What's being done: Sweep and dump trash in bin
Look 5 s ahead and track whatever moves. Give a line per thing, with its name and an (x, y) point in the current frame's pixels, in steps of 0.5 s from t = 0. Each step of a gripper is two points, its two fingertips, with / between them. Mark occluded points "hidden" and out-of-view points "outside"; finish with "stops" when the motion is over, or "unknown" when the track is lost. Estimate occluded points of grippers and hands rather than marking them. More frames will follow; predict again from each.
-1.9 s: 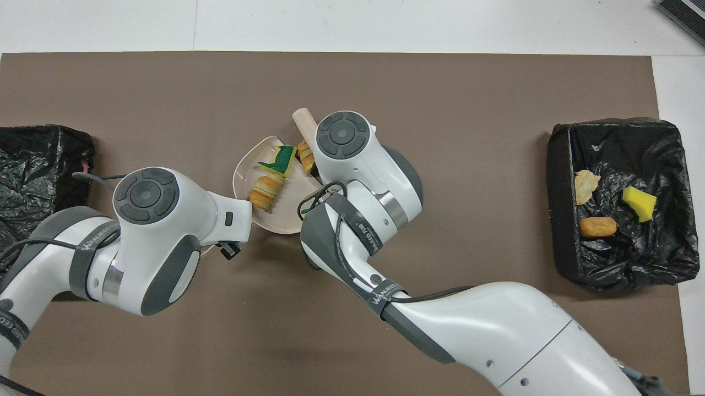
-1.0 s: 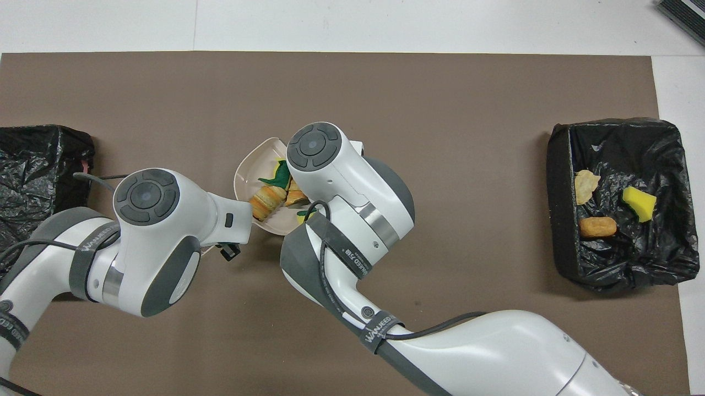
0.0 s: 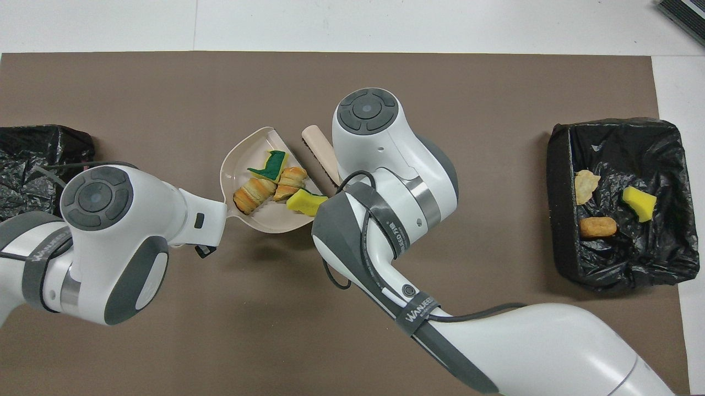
beige dustpan: (262, 184) (207, 200) (104, 204) (16, 204) (0, 204) hidden hidden hidden hidden (14, 162) (98, 121)
beige hand brush: (347, 187) (347, 190) (336, 236) (336, 290) (335, 297) (337, 299) (334, 300) stops
green and yellow sponge: (270, 166) (221, 181) (123, 183) (30, 181) hidden hidden hidden (16, 231) stops
yellow sponge piece: (307, 202) (253, 223) (152, 230) (46, 227) (0, 224) hidden (2, 229) (5, 172) (5, 156) (5, 156) hidden
striped croissant: (253, 194) (198, 211) (96, 216) (4, 218) hidden hidden hidden (1, 210) (1, 210) hidden (1, 210)
pale pastry piece: (290, 183) (238, 201) (142, 203) (38, 199) (0, 195) hidden (0, 205) (13, 187) (16, 183) stops
robot's left gripper: (208, 230)/(199, 218) (148, 246)/(141, 233) (8, 259)/(2, 243) outside outside outside outside outside outside outside (15, 172)/outside
robot's right gripper: (373, 210)/(363, 216) (371, 213)/(361, 219) (347, 262)/(335, 264) (347, 332)/(336, 333) (344, 331)/(332, 331) (342, 332)/(331, 332) (341, 334)/(330, 334) (341, 333)/(330, 334) (343, 328)/(325, 330) (370, 300)/(328, 300) (461, 270)/(411, 263)

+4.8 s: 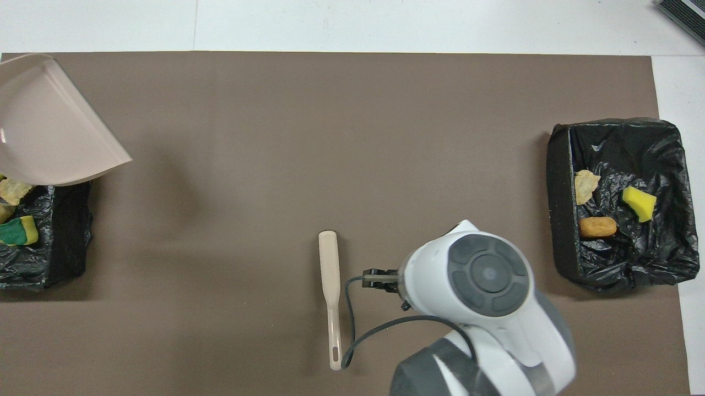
beige dustpan: (42, 123) (211, 116) (314, 130) (324, 127) (332, 135) stops
robot's left gripper: outside (173, 179)/(156, 170) (307, 187)/(291, 184) (320, 168)/(306, 166) (329, 178)/(316, 177) (331, 176)/(317, 176) (333, 167)/(295, 167) (279, 144)/(234, 146) (171, 154)/(115, 150) (130, 172)/(69, 174) (116, 209)/(52, 211)
robot's right gripper: (428, 286)/(379, 281) (539, 227)/(487, 219) (602, 181)/(546, 173) (614, 165)/(555, 158) (615, 164)/(556, 157) (616, 164)/(557, 157) (617, 164)/(558, 156) (621, 178)/(560, 171) (622, 183)/(562, 174) stops

